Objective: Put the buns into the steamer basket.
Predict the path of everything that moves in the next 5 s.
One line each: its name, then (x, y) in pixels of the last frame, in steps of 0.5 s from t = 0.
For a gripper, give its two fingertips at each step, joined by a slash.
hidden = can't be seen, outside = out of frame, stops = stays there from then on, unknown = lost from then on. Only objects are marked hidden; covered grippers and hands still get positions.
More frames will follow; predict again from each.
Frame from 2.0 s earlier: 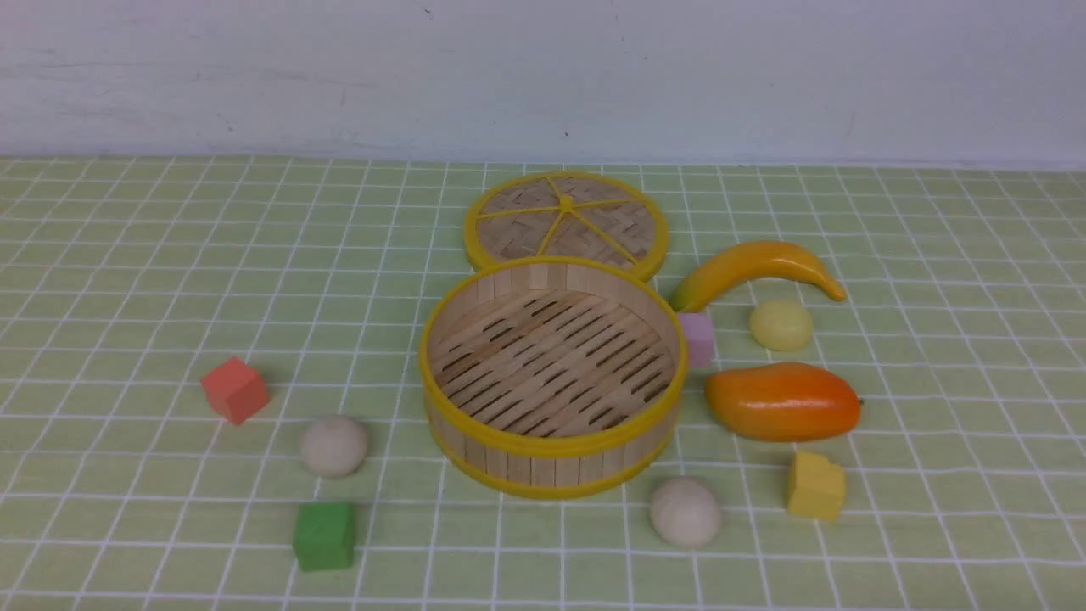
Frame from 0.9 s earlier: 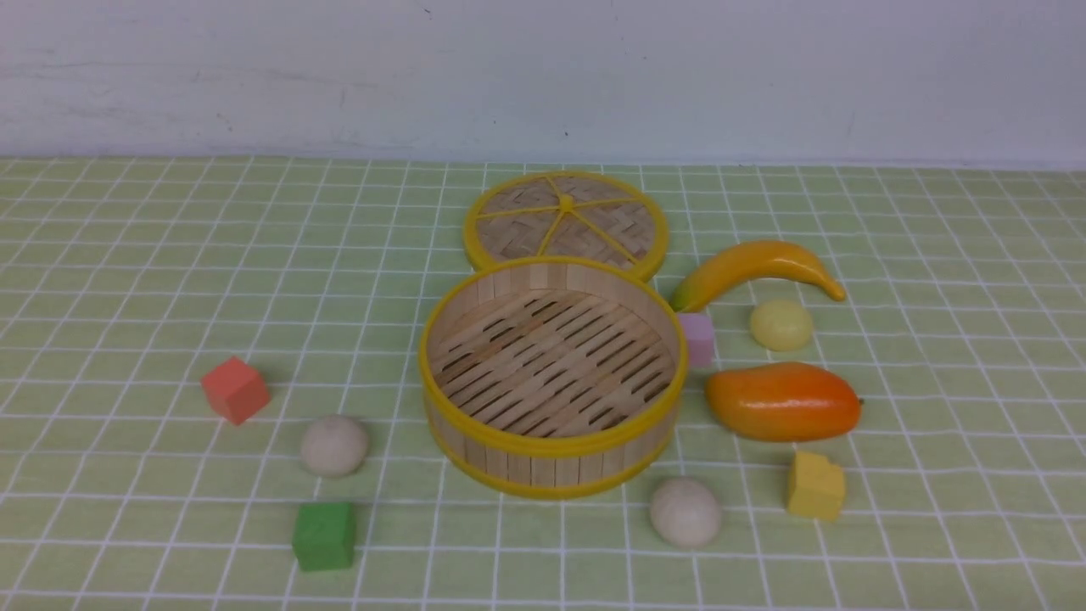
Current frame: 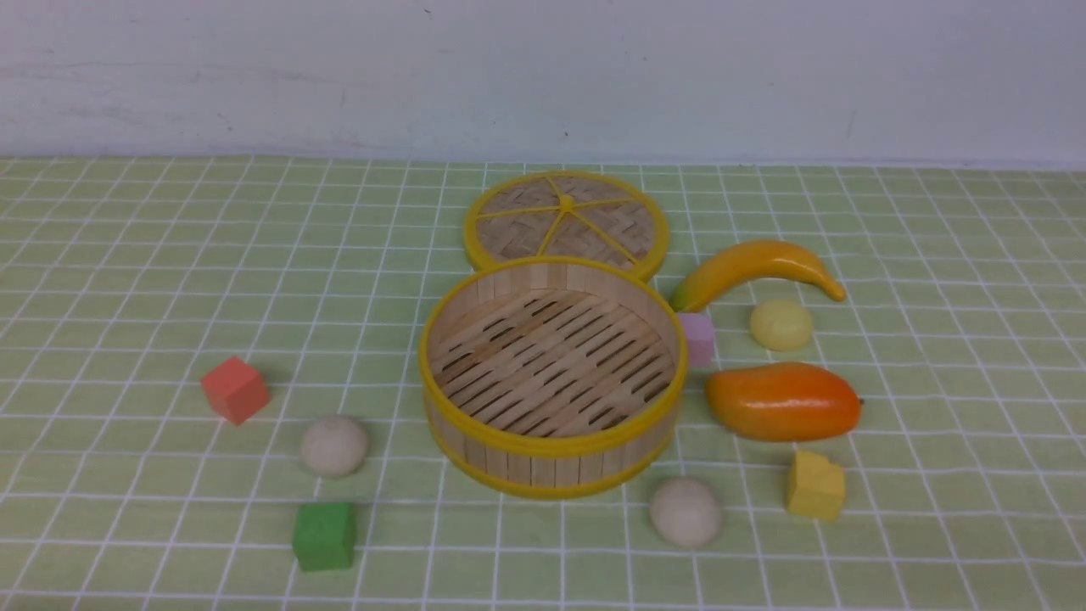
yellow bun: (782, 324) (782, 324) (782, 324) (782, 324) (782, 324) (782, 324) (792, 300) (694, 251) (641, 328) (618, 356) (618, 356)
robot's right gripper: outside outside outside (873, 232)/(908, 236) (787, 289)/(816, 293) (771, 299)/(796, 303) (796, 278)/(797, 278) (697, 220)/(698, 220) (611, 341)/(615, 340) (661, 291)/(714, 276) (667, 439)/(719, 423)

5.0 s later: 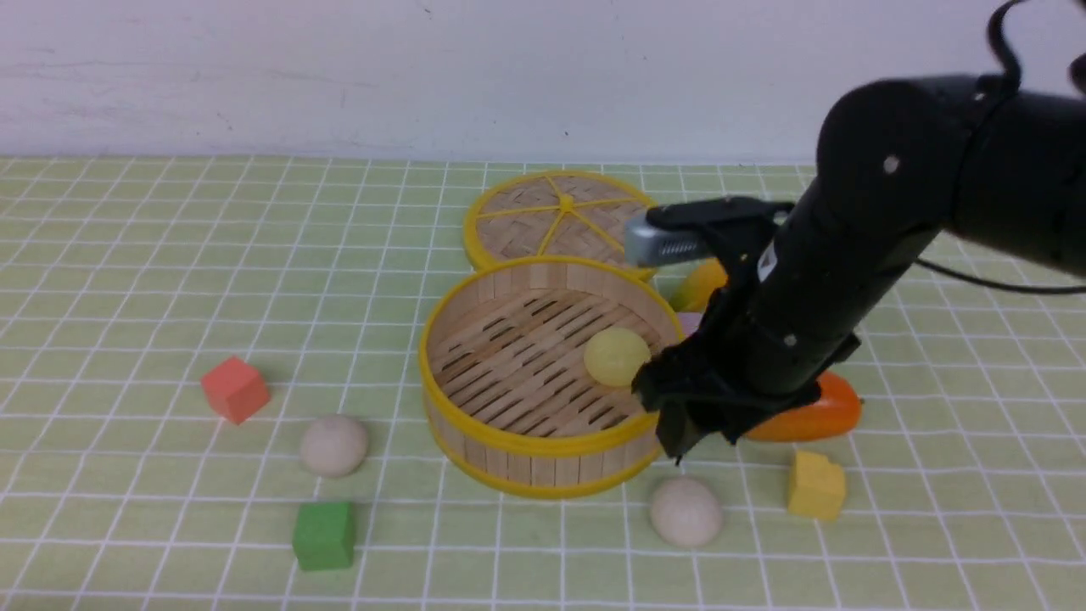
white bun: (685, 511) (687, 514) (675, 481) (583, 373) (552, 405) stops
robot's left gripper: outside outside outside outside outside outside outside (91, 273)/(129, 253) (300, 373)/(336, 367) (335, 398)/(368, 394) (345, 425)/(376, 420)
robot's right gripper: (667, 439)/(719, 423) (664, 506)/(699, 491) (696, 493)/(700, 492) (576, 359)/(579, 358) (544, 395)/(582, 387) (661, 238)/(714, 211) (833, 302)/(833, 302) (988, 438)/(988, 438) (1024, 521)/(1026, 519) (1022, 527)/(1026, 524) (1021, 531)/(1026, 526)

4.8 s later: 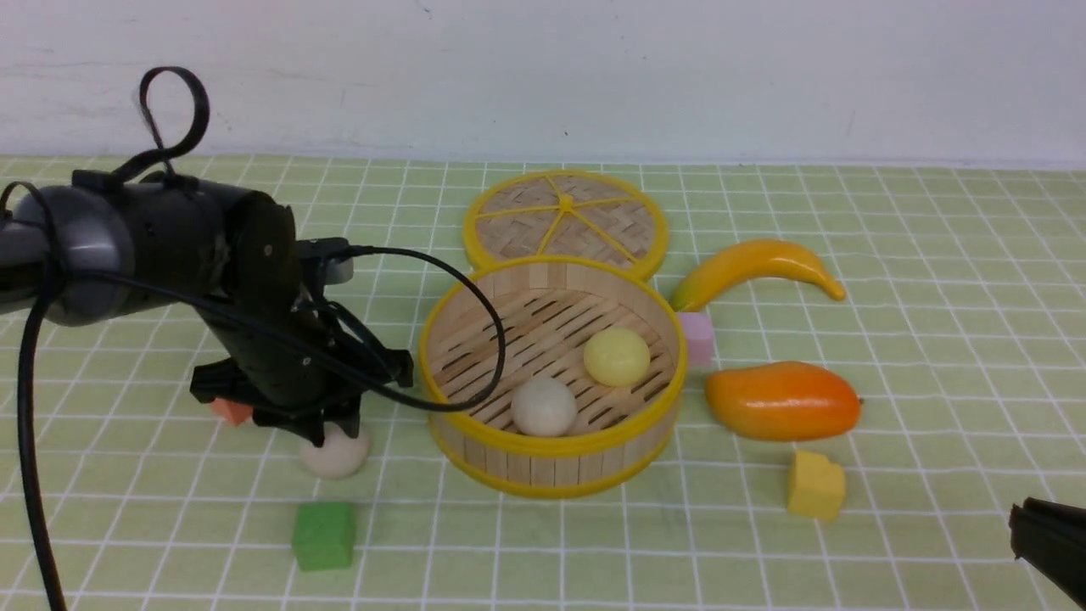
white bun: (334, 448) (332, 447) (400, 356) (468, 322) (479, 343) stops
robot's left gripper: (344, 416)/(376, 412) (357, 425)/(363, 424) (395, 307)/(395, 307) (484, 300)/(492, 298) (456, 302)/(498, 293) (267, 136)/(267, 136) outside outside outside outside outside
robot's right gripper: (1021, 530)/(1026, 526) (1020, 532)/(1027, 525) (1019, 533)/(1029, 524) (1016, 538)/(1029, 526) (1014, 540)/(1030, 526) (1013, 542)/(1031, 525) (1012, 543)/(1033, 524) stops

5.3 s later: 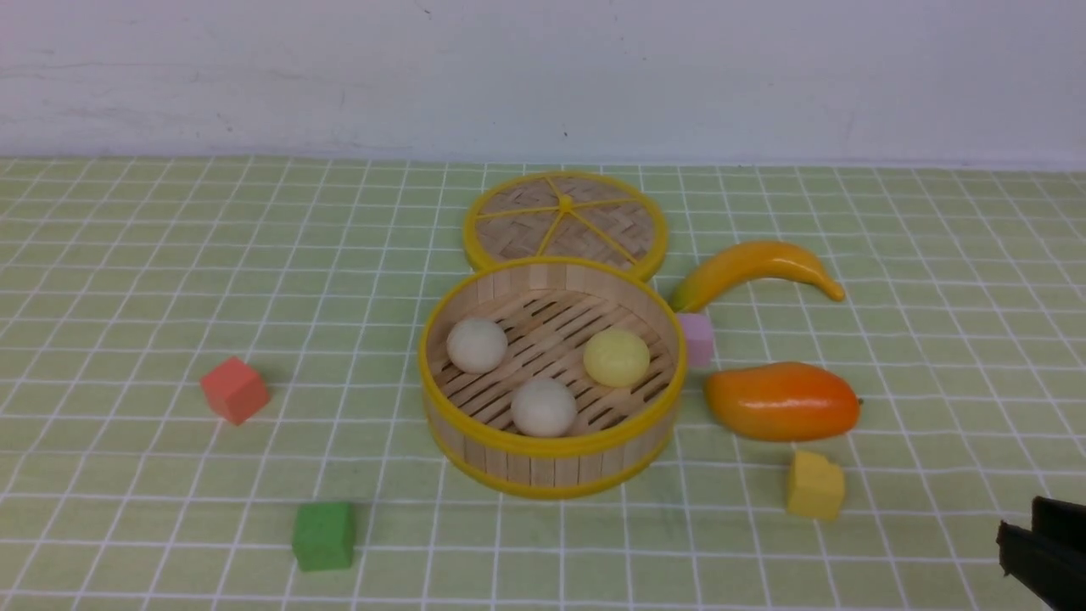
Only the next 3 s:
robot's right gripper: (1007, 550)/(1038, 522) outside outside outside stops

